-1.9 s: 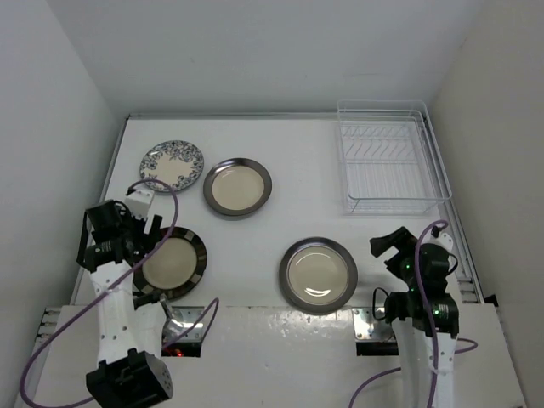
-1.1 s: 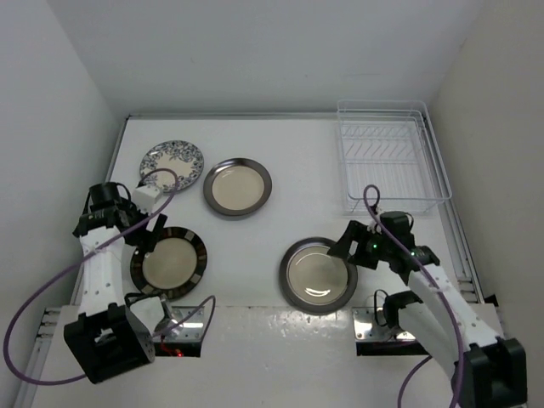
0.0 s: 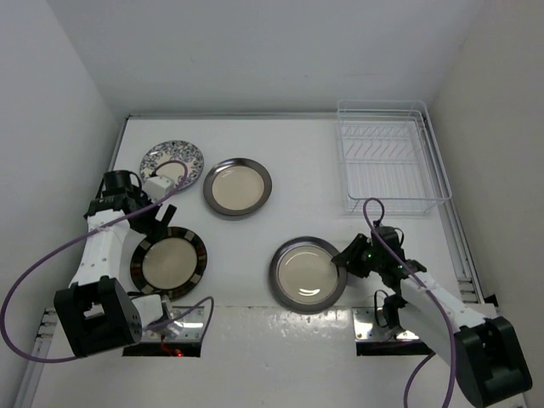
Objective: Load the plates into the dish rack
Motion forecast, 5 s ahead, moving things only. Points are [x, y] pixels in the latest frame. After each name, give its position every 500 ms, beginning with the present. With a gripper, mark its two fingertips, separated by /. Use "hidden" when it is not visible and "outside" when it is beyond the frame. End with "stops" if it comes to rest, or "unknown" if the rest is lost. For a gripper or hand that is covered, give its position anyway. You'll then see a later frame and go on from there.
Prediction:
cream plate with grey rim: [308, 274] [299, 265] [313, 185] [381, 112] [402, 114] [386, 108] [378, 109] [372, 109] [376, 108] [371, 116] [366, 124]
robot's left gripper: [139, 218]/[164, 232] [138, 216]/[164, 230] [141, 203]/[167, 216] [169, 184]/[190, 200] [177, 165]/[198, 183] [178, 171]/[198, 188] [177, 173]/[197, 190] [177, 174]/[197, 191] [177, 174]/[197, 191] [176, 174]/[196, 191] [164, 181]/[185, 195]
robot's right gripper: [332, 261]/[338, 266] [328, 254]/[328, 254] [341, 159]/[341, 159] [413, 99]/[413, 99] [430, 102]/[430, 102] [409, 91]/[409, 91] [402, 93]/[402, 93] [395, 93]/[395, 93] [400, 92]/[400, 92] [394, 103]/[394, 103] [382, 105]/[384, 105]

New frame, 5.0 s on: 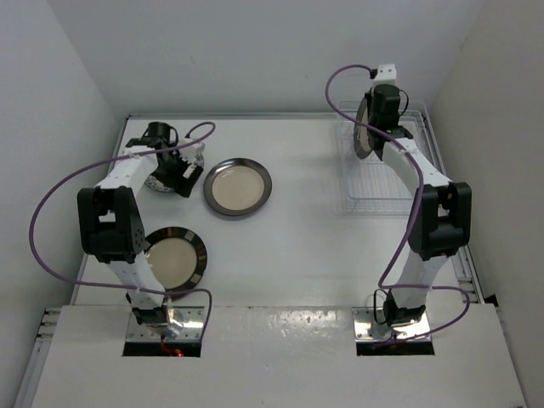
plate with dark striped rim: [168, 263] [168, 263] [168, 263] [182, 272] [190, 258] [218, 196] [235, 190] [242, 177] [281, 140] [360, 104] [423, 92]
robot's left gripper: [166, 180]/[187, 195] [144, 210]/[161, 225] [149, 232]/[157, 242] [164, 251]/[165, 251] [179, 231]/[179, 231] [201, 177]/[201, 177] [219, 165]/[219, 165] [220, 146]/[223, 155] [198, 115]/[214, 130] [166, 120]/[187, 128] [168, 124]/[188, 132]
robot's right gripper: [383, 105]/[385, 105] [364, 106]/[385, 107] [361, 96]/[391, 96] [354, 112]/[385, 110] [293, 148]/[317, 134] [253, 187]/[268, 175] [259, 182]/[273, 175] [259, 176]/[260, 176] [300, 141]/[301, 141] [372, 110]/[373, 110] [460, 81]/[460, 81]

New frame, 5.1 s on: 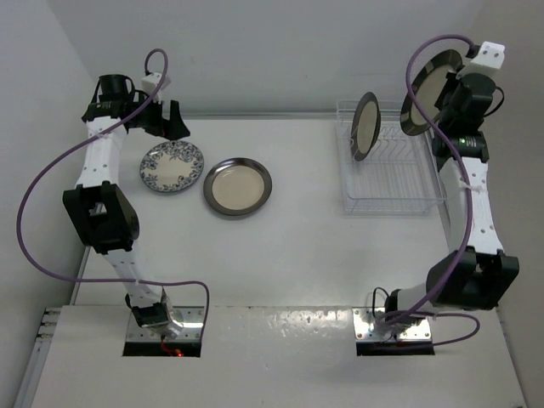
plate with dark striped rim: [432, 92] [404, 117] [395, 120] [389, 126] stops
cream plate with grey rim: [237, 186] [237, 186] [237, 186] [237, 186] [237, 186] [237, 186] [237, 186] [237, 186] [243, 186] [254, 186] [260, 178]
robot's left gripper: [168, 125]/[189, 132] [170, 129]/[190, 137] [170, 132]/[190, 139] [171, 138]/[191, 145] [187, 176]/[206, 180] [198, 178]/[214, 180] [198, 173]/[216, 178] [202, 206]/[220, 208] [216, 188]/[223, 188] [234, 175]/[235, 175] [243, 151]/[244, 151]
robot's right gripper: [456, 83]/[457, 83] [419, 105]/[420, 105] [414, 102]/[414, 102] [402, 112]/[403, 112] [391, 102]/[416, 103] [402, 86]/[435, 88] [405, 96]/[439, 99] [405, 100]/[439, 103] [410, 101]/[446, 104] [370, 120]/[403, 112] [307, 164]/[324, 149]

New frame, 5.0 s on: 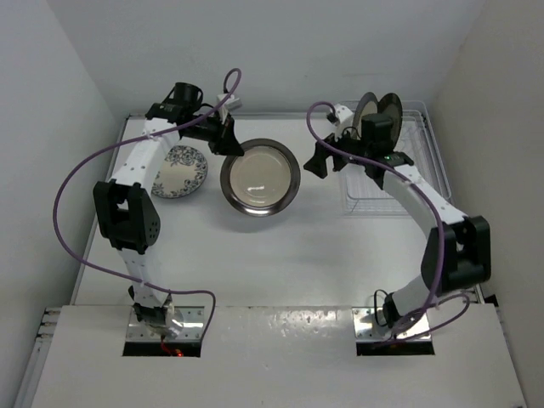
cream plate with grey rim: [260, 177] [262, 182] [271, 173] [332, 111] [449, 71] [437, 97] [418, 116] [413, 121] [407, 123] [406, 121] [400, 127]
robot's left gripper: [243, 152]/[244, 152] [249, 155]/[249, 156] [245, 143]/[253, 157] [187, 111]/[207, 120] [186, 123]/[206, 129] [188, 128]/[208, 134] [188, 132]/[208, 137] stops
robot's right gripper: [305, 165]/[321, 152] [281, 167]/[288, 161] [282, 166]/[283, 166] [349, 110]/[350, 110] [485, 74]/[487, 74] [462, 91]/[464, 91] [440, 110]/[441, 110] [433, 115]/[435, 115] [424, 114]/[425, 114] [420, 113]/[421, 113] [412, 121]/[414, 121]

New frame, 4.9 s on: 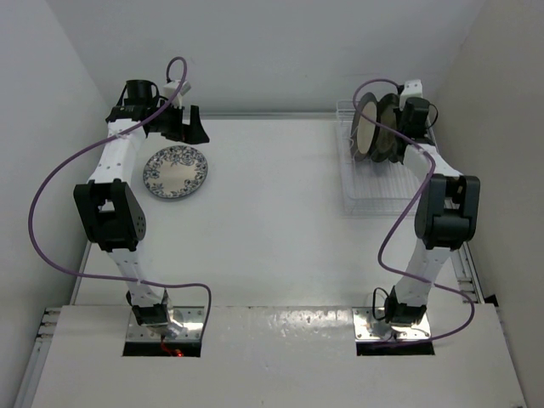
blue floral plate: [175, 172] [175, 172] [175, 172] [175, 172] [177, 171] [198, 167] [233, 160] [247, 169] [253, 176] [271, 161] [388, 69]
robot's left gripper: [188, 134]/[208, 139] [182, 134]/[204, 139] [162, 138]/[184, 140] [125, 187]/[146, 177] [146, 178]/[157, 172] [166, 172]/[166, 172] [212, 133]/[212, 133] [232, 146]/[233, 146] [237, 148]/[237, 148] [227, 129]/[239, 144] [163, 117]/[185, 122]
robot's right gripper: [413, 121]/[414, 121] [404, 117]/[428, 118] [418, 102]/[446, 105] [386, 76]/[422, 72] [362, 97]/[397, 88] [366, 87]/[404, 80] [297, 138]/[315, 119] [271, 165]/[284, 149] [272, 165]/[274, 163] [287, 160]/[287, 159] [408, 80]/[409, 81]

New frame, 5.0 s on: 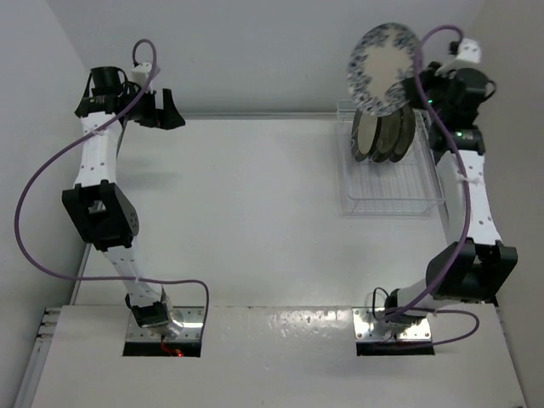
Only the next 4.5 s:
blue floral plate: [385, 70] [467, 65] [441, 104] [425, 122] [416, 129] [413, 133] [417, 130] stops
robot's left gripper: [163, 117]/[185, 122] [171, 129]/[191, 132] [173, 134]/[192, 136] [173, 134]/[193, 137] [173, 136]/[193, 139] [173, 136]/[193, 139] [173, 136]/[193, 139] [164, 142]/[187, 147] [168, 162]/[192, 170] [182, 183]/[205, 194]
robot's right gripper: [408, 80]/[410, 80] [487, 74]/[489, 75] [460, 109]/[461, 109] [440, 127]/[441, 127] [426, 127]/[428, 127] [424, 135]/[426, 135] [430, 120]/[449, 124] [436, 105]/[474, 116] [386, 197]/[409, 215] [387, 217]/[408, 239]

